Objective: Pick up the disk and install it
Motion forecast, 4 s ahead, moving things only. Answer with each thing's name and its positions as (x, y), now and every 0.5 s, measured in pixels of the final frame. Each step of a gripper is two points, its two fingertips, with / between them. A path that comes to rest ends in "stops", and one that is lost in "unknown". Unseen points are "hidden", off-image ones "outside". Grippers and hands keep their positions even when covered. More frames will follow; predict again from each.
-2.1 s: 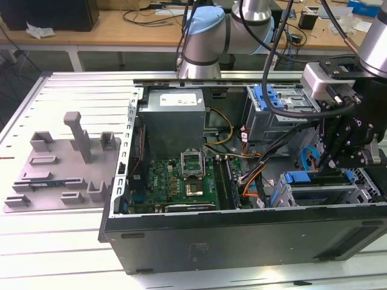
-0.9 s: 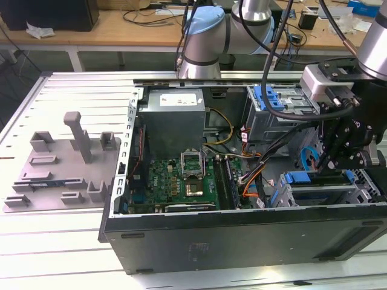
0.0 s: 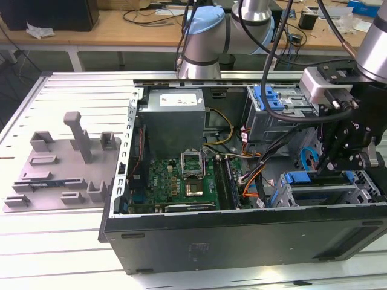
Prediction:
gripper: (322, 170)/(324, 173) (322, 170)/(324, 173) (322, 170)/(324, 173) (323, 165)/(326, 172) (323, 161)/(327, 168) (325, 157)/(329, 164) (325, 157)/(329, 163) (325, 157)/(329, 163) (322, 157)/(322, 157)

